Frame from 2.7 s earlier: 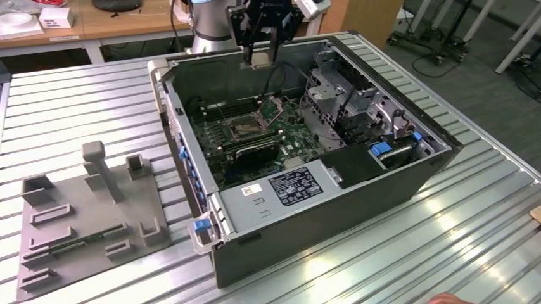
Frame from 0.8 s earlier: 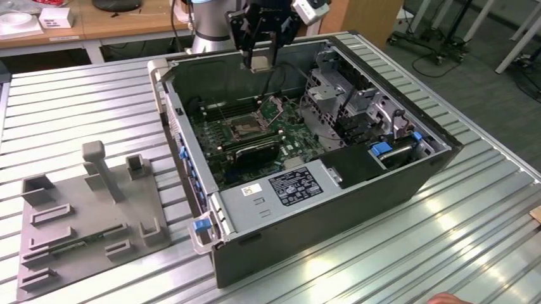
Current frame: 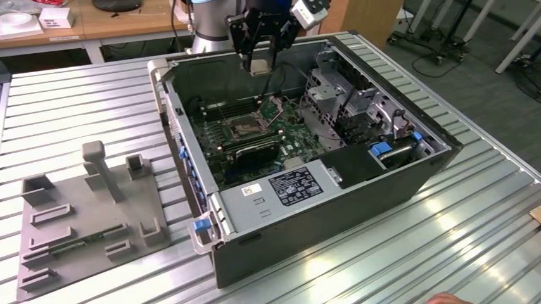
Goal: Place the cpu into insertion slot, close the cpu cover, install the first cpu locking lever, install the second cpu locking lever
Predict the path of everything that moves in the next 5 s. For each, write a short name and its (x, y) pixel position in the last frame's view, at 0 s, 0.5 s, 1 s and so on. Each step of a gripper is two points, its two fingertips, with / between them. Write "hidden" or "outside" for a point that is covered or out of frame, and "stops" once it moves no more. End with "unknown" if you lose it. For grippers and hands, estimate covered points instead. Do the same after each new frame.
square silver CPU: (260, 68) (259, 70) (258, 73) (257, 77) (256, 81) (254, 84) (253, 88) (252, 91) (252, 94) stops
gripper: (269, 71)/(249, 75) (268, 73)/(248, 77) (268, 77)/(248, 80) (267, 80)/(248, 84) (266, 84)/(246, 87) (263, 87)/(244, 91) (262, 91)/(243, 95) (261, 94)/(242, 98) (261, 97)/(242, 101) stops

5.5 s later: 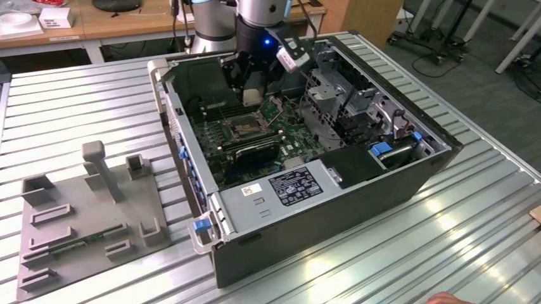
gripper: (261, 99)/(242, 103) (262, 101)/(243, 103) (263, 102)/(243, 103) (264, 103)/(244, 103) (265, 104)/(244, 103) (265, 105)/(245, 103) (266, 106)/(246, 103) (266, 108)/(247, 103) stops

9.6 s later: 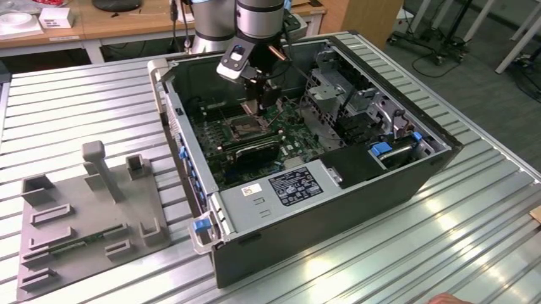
square silver CPU: (253, 106) (251, 106) (249, 106) (248, 107) (248, 110) (248, 112) (247, 114) stops
gripper: (263, 118)/(254, 106) (261, 118)/(252, 105) (259, 117)/(250, 104) (258, 119)/(249, 106) (258, 120)/(249, 108) (258, 122)/(250, 110) (257, 124)/(249, 111) stops

